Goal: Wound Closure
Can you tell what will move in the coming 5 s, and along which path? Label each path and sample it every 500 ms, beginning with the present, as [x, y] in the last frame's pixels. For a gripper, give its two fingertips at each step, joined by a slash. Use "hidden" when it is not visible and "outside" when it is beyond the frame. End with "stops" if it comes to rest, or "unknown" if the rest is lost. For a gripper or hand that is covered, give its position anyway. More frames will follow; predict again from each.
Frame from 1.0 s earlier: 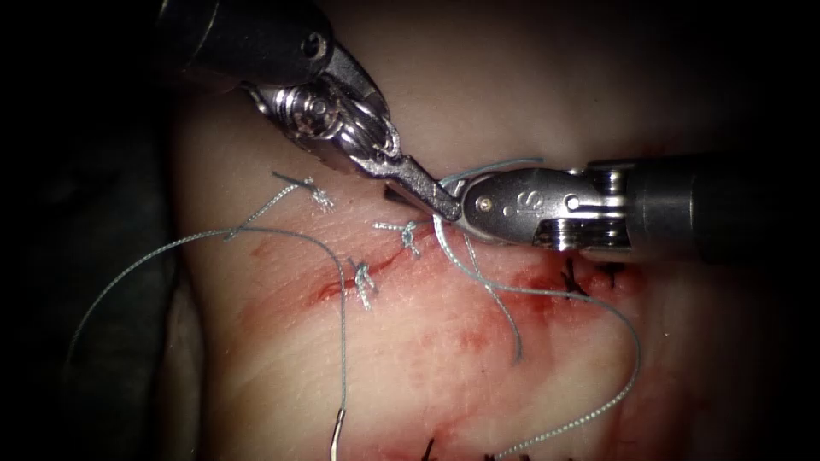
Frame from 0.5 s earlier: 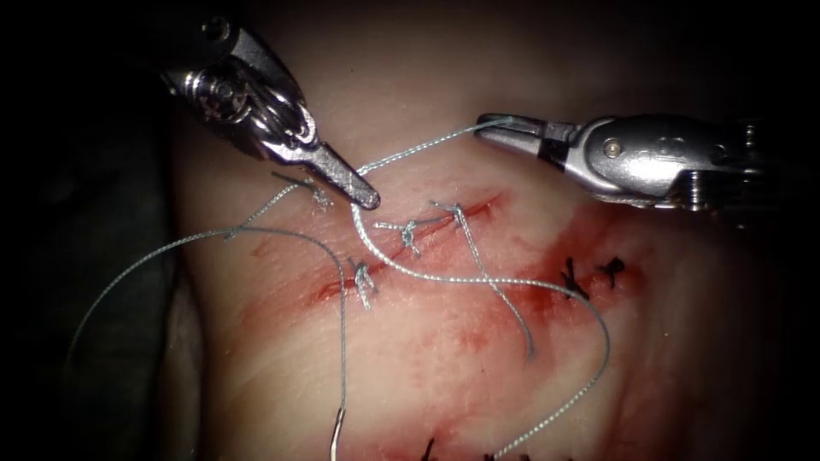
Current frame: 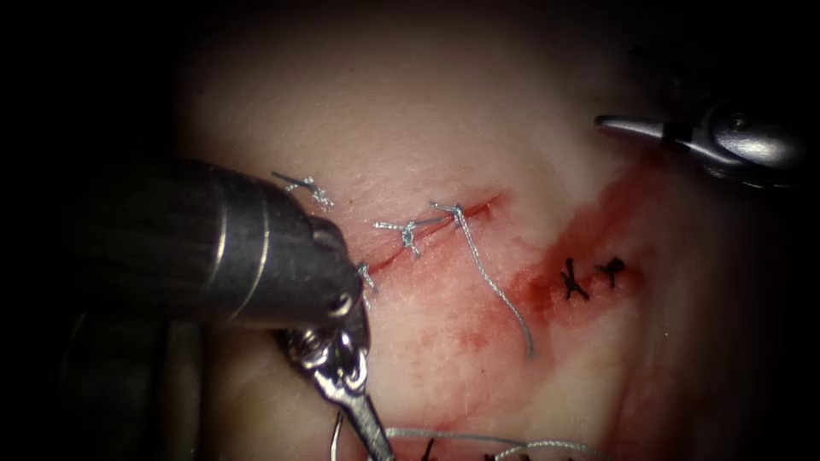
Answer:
long pale blue suture thread: [502, 441] [516, 351] [529, 243] [544, 239] stops
short pale blue suture tail: [493, 283] [493, 283] [493, 283] [493, 283] [493, 283] [493, 283] [498, 292] [493, 252] [488, 187] [493, 158] [495, 150]
left gripper: [393, 459]/[387, 459] [442, 333]/[424, 304] [395, 156]/[353, 87] [307, 121]/[263, 63] [385, 207]/[371, 149] [463, 292]/[479, 235] [530, 324]/[538, 315] [537, 257]/[539, 248] [510, 192]/[511, 181] [524, 163]/[524, 151] [527, 154]/[527, 141]
right gripper: [597, 122]/[634, 54] [582, 137]/[618, 70] [572, 149]/[608, 81] [563, 156]/[600, 88] [565, 155]/[603, 88] [567, 154]/[605, 87] [568, 152]/[606, 86] [565, 151]/[603, 86] [602, 170]/[629, 119] [542, 222]/[569, 166] [482, 222]/[511, 162]

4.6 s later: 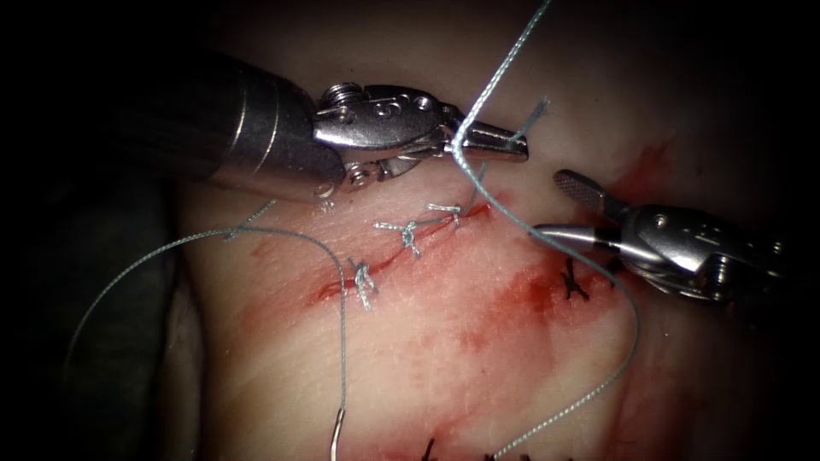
short pale blue suture tail: [495, 152] [495, 150] [496, 147] [496, 147] [494, 142] [492, 136] [447, 143] [339, 167] [325, 166] [340, 178] [344, 181]
left gripper: [527, 158]/[527, 145] [527, 153]/[527, 140] [528, 150]/[528, 136] [529, 151]/[529, 137] [524, 144]/[524, 130] [519, 136]/[518, 123] [472, 146]/[461, 113] [361, 181]/[327, 97] [346, 181]/[314, 78] [364, 192]/[333, 92] [365, 185]/[337, 81]
right gripper: [530, 232]/[557, 175] [470, 220]/[499, 158] [416, 208]/[448, 146] [389, 197]/[425, 150] [396, 185]/[420, 153] [402, 174]/[415, 156] [441, 161]/[452, 142] [527, 149]/[553, 104] [508, 148]/[536, 104] [386, 139]/[396, 124] [382, 131]/[396, 109]

